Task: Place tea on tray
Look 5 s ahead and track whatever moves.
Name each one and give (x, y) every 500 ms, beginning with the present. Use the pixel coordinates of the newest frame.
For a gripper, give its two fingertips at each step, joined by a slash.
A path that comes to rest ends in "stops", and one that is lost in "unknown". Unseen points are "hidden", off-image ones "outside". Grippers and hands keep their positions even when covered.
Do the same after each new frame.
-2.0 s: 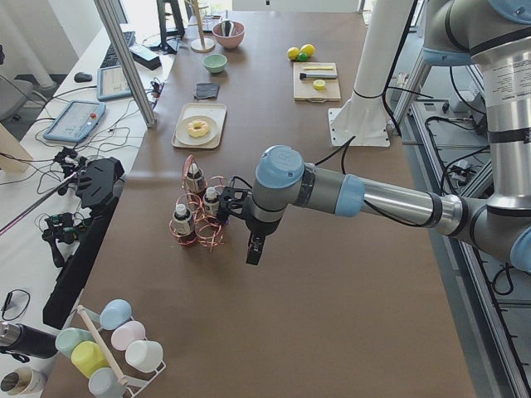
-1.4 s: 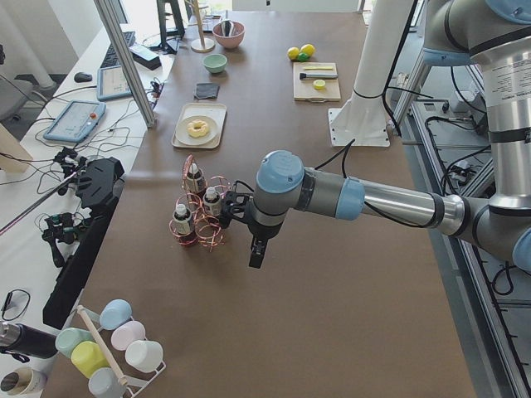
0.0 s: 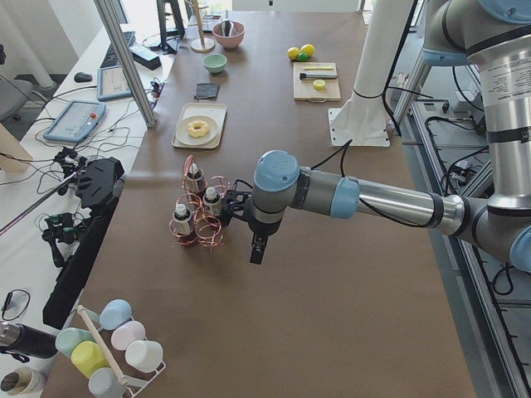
tea bottle with white cap: (213, 208) (213, 208) (213, 208) (213, 208) (213, 208) (213, 209) (213, 210) (213, 209) (211, 203) (210, 196) (212, 189)
robot's left gripper: (255, 259)/(261, 231) (252, 256)/(259, 229) (241, 240)/(247, 214) (228, 216)/(235, 193) (217, 204)/(225, 183) (209, 202)/(218, 181) (206, 205)/(214, 186) (208, 201)/(211, 192) (206, 196)/(209, 189) (199, 190)/(203, 183) (203, 175)/(206, 168)

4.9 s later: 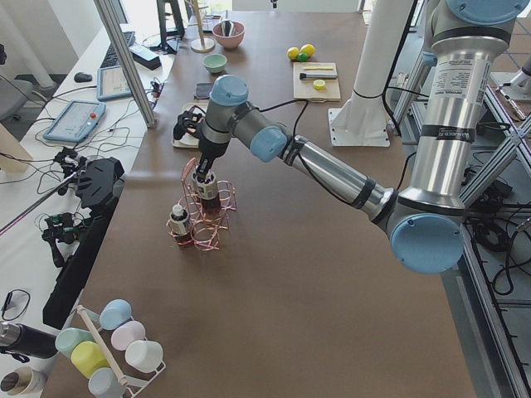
tea bottle with white cap: (208, 192) (224, 180) (241, 153) (255, 130) (261, 119) (267, 108) (270, 106) (271, 110) stops
robot's left gripper: (202, 179)/(205, 171) (215, 163)/(219, 156) (237, 134)/(239, 127) (251, 110)/(251, 103) (261, 93)/(260, 87) (266, 87)/(265, 83) (265, 92)/(265, 87) (268, 95)/(268, 91) stops

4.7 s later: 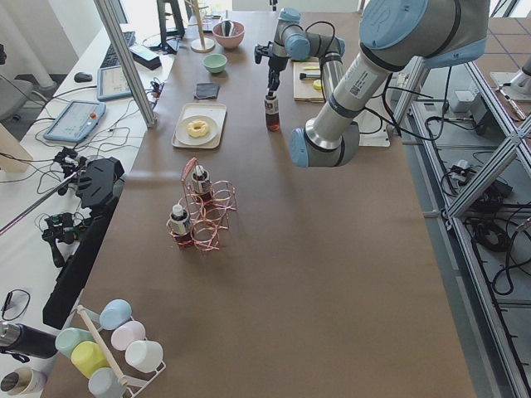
robot's left gripper: (270, 97)/(269, 93) (271, 97)/(270, 85) (272, 105)/(271, 92) (269, 125)/(269, 110) (256, 151)/(259, 136) (245, 176)/(251, 158) (245, 180)/(251, 161) (242, 180)/(248, 161) (246, 181)/(251, 162) stops
robot's right gripper: (275, 13)/(272, 8) (273, 13)/(270, 8) (263, 24)/(260, 18) (256, 41)/(256, 36) (272, 56)/(273, 50) (283, 71)/(285, 64) (278, 85)/(280, 76) (275, 91)/(275, 82) (273, 95)/(274, 86) (274, 97)/(274, 89) (272, 95)/(271, 90)

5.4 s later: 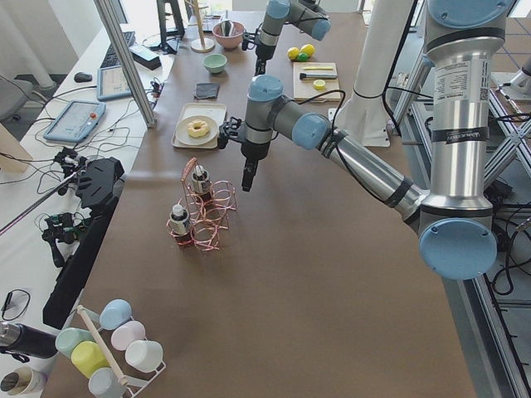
robot's left gripper: (246, 190)/(251, 171) (246, 212)/(253, 190) (244, 213)/(252, 191) (243, 212)/(251, 190) (243, 213)/(251, 191) (242, 214)/(249, 191) (239, 232)/(248, 207) (251, 256)/(258, 226) (264, 283)/(269, 250) (268, 287)/(273, 254) (263, 287)/(270, 254)
robot's right gripper: (256, 86)/(256, 82) (216, 80)/(216, 76) (196, 79)/(196, 75) (194, 79)/(195, 75) (194, 79)/(196, 70) (208, 52)/(209, 43) (239, 22)/(236, 14) (260, 8)/(256, 2) (269, 2)/outside outside outside

